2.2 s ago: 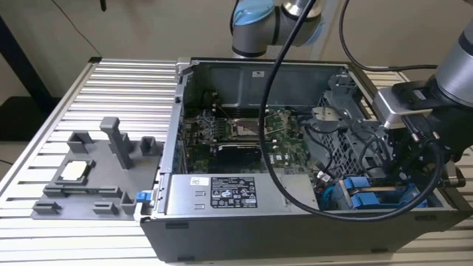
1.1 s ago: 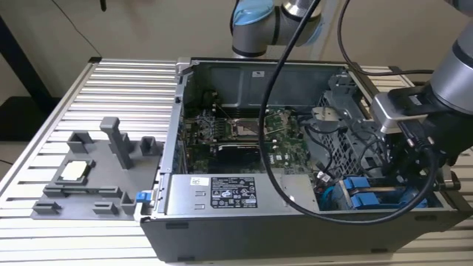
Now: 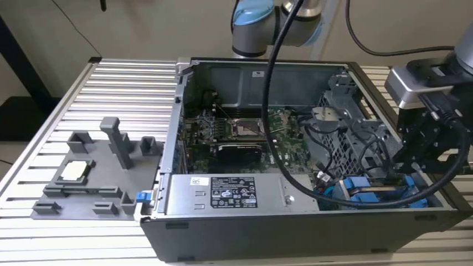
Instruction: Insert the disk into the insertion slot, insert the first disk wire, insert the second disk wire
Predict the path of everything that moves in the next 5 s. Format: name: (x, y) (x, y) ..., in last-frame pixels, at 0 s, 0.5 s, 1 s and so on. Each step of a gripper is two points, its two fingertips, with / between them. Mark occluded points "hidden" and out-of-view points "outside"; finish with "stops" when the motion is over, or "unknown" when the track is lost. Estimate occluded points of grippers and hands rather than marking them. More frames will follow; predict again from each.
gripper: (402, 159)/(408, 168) (405, 156)/(411, 166) (399, 153)/(405, 163) (393, 145)/(398, 154) (394, 138)/(399, 148) (393, 136)/(398, 145) (390, 136)/(395, 145) (388, 133)/(392, 143) (377, 127)/(381, 136) (364, 123)/(368, 132) (358, 122)/(361, 130)

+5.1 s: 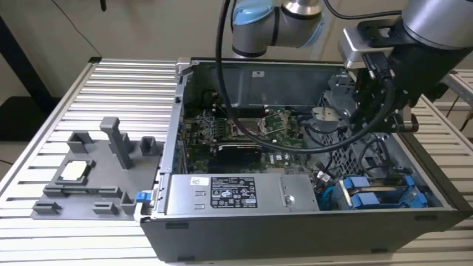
gripper: (357, 121)/(360, 130) (353, 121)/(356, 130) (347, 122)/(351, 130) (343, 123)/(347, 131) (341, 124)/(344, 132) (341, 124)/(344, 132) (341, 124)/(344, 131) (342, 126)/(343, 129) (342, 126)/(343, 129) (342, 126)/(343, 129) (346, 130)/(347, 133)

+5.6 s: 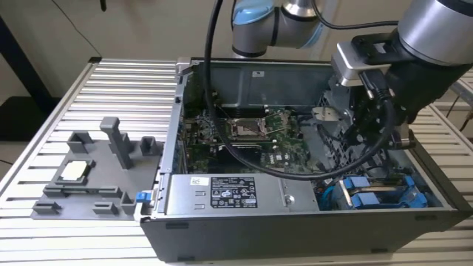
black disk cable: (329, 146) (334, 149) (339, 151) (344, 153) (348, 155) (351, 156) (352, 157) (354, 158) stops
gripper: (353, 137)/(355, 140) (359, 143)/(361, 147) (365, 150)/(367, 153) (371, 156)/(372, 159) (374, 159)/(376, 162) (378, 159)/(379, 162) (381, 160)/(383, 164) (382, 163)/(384, 166) (385, 164)/(387, 167) stops

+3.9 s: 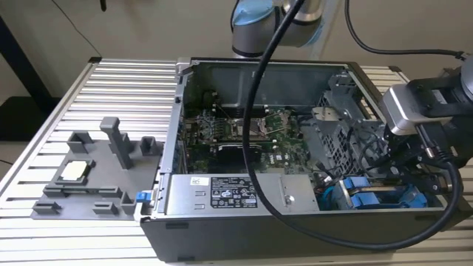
gripper: (385, 164)/(386, 167) (385, 165)/(387, 169) (385, 167)/(387, 171) (385, 169)/(387, 172) (385, 170)/(386, 174) (385, 172)/(387, 175) (384, 173)/(385, 177) (383, 175)/(385, 178) (383, 174)/(384, 179) (384, 170)/(387, 178) (391, 161)/(395, 170)

